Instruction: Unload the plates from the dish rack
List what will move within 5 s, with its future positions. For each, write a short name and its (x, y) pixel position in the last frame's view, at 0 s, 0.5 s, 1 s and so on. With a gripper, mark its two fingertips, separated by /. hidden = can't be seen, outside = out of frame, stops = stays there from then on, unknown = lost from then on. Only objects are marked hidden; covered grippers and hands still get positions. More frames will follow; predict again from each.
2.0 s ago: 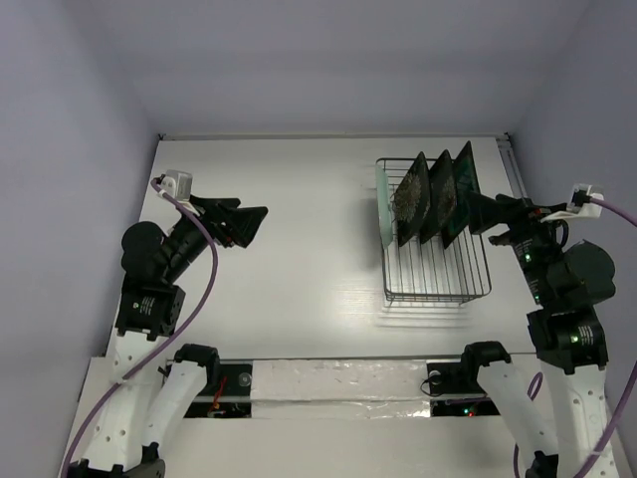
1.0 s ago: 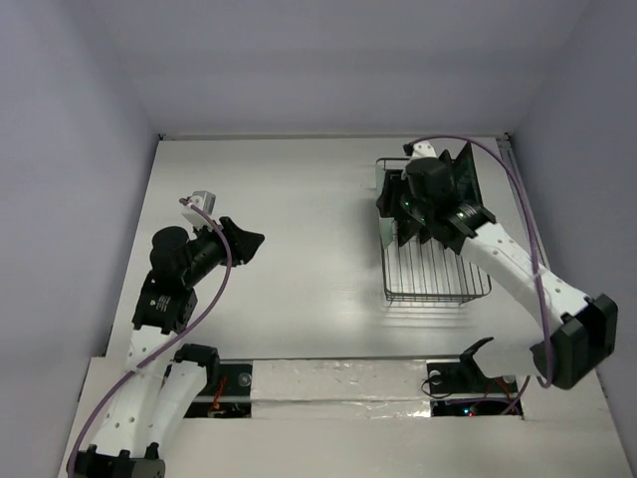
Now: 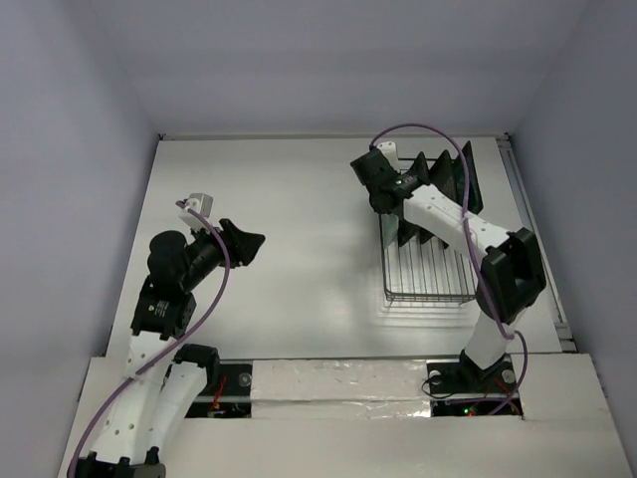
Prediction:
pale green rectangular plate: (387, 205) (388, 205) (389, 205) (399, 194) (379, 182) (273, 202) (234, 218) (230, 229) stops
left gripper: (265, 236)/(263, 241) (266, 237)/(264, 242) (269, 240)/(267, 245) (268, 240)/(266, 245) (266, 239)/(264, 244) (249, 232)/(247, 237) (246, 232)/(243, 237) (246, 233)/(244, 238) (246, 233)/(244, 238) (238, 233)/(236, 238) (244, 232)/(242, 237)
right gripper: (378, 206)/(392, 206) (382, 206)/(390, 206) (383, 207)/(391, 207) (390, 196)/(398, 196) (377, 183)/(385, 184) (283, 202)/(288, 206) (244, 221)/(250, 224) (233, 228)/(251, 237) (252, 219)/(259, 225) (385, 186)/(391, 190) (417, 194)/(433, 198)

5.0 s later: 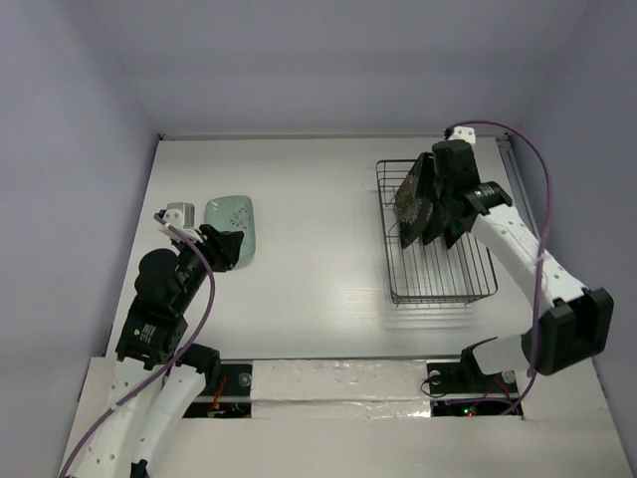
black floral square plate: (415, 200) (414, 200) (421, 193) (414, 166) (315, 208) (308, 218) (309, 229) stops
right gripper: (417, 194)/(433, 198) (418, 195)/(426, 197) (424, 186)/(431, 188) (429, 171)/(436, 174) (336, 204)/(341, 208) (329, 216)/(334, 220) (328, 230)/(336, 235) (323, 236)/(341, 241) (363, 205)/(373, 209) (445, 181)/(459, 186) (438, 187)/(449, 190)

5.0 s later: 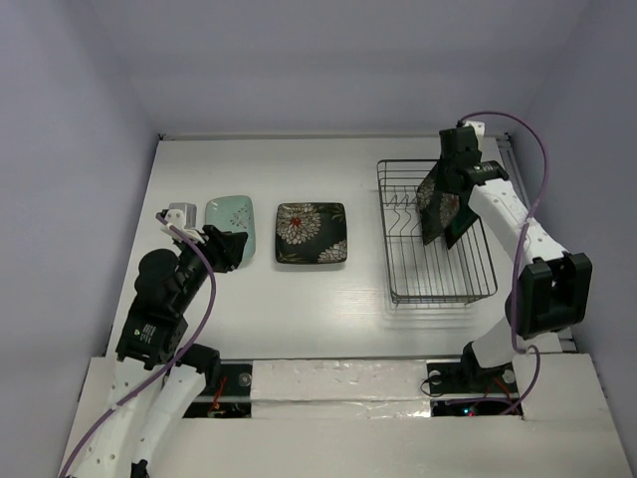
black floral square plate: (440, 198) (437, 197) (448, 182) (390, 182) (323, 202) (307, 216) (312, 224) (312, 227) stops
teal square plate with brown rim: (463, 195) (461, 195) (461, 195) (461, 195) (461, 195) (461, 195) (461, 195) (461, 195) (462, 195) (463, 195) (479, 191)
wire dish rack: (436, 231) (433, 230) (433, 230) (433, 230) (433, 230) (433, 230) (433, 230) (433, 230) (434, 230) (436, 230) (454, 229)
right gripper: (438, 187)/(449, 190) (441, 186)/(448, 188) (457, 176)/(464, 178) (409, 184)/(415, 187) (346, 204)/(352, 209) (330, 215)/(336, 221) (337, 223)/(343, 228) (335, 227)/(345, 232) (331, 231)/(347, 235) (332, 229)/(349, 234) (363, 223)/(378, 227)

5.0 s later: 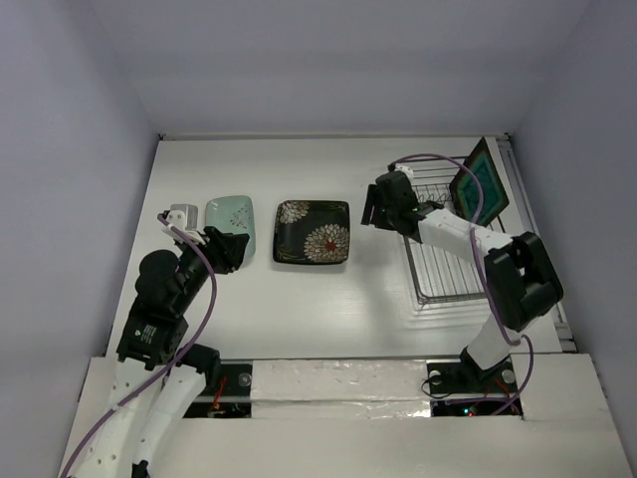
teal square plate with brown rim: (479, 191) (484, 191) (484, 191) (484, 191) (482, 191) (481, 189) (488, 185) (487, 163) (379, 167) (310, 211) (313, 214)
right gripper: (363, 223)/(378, 227) (375, 206)/(381, 215) (466, 173)/(478, 179) (472, 167)/(488, 174) (481, 171)/(490, 173) (483, 176)/(491, 177) (496, 175)/(503, 176) (507, 170)/(514, 174) (409, 168)/(416, 176) (336, 207)/(345, 214) (334, 211)/(346, 220)

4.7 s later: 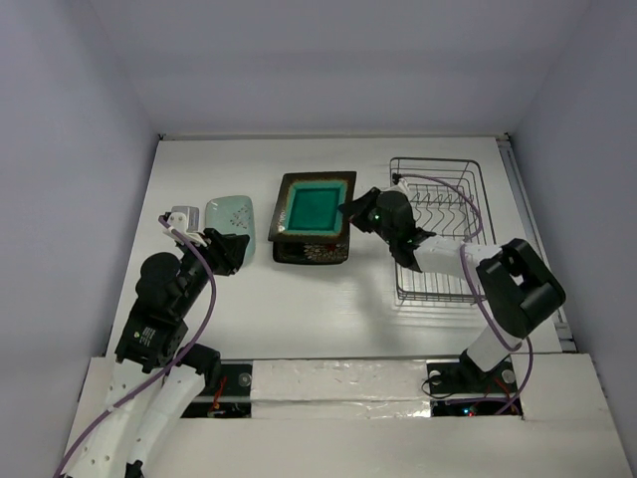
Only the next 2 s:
teal square plate with brown rim: (314, 207) (312, 219) (312, 228) stops
right gripper: (338, 207)/(346, 214) (331, 213)/(346, 224) (326, 220)/(347, 231) (340, 222)/(354, 228) (403, 180)/(406, 189)

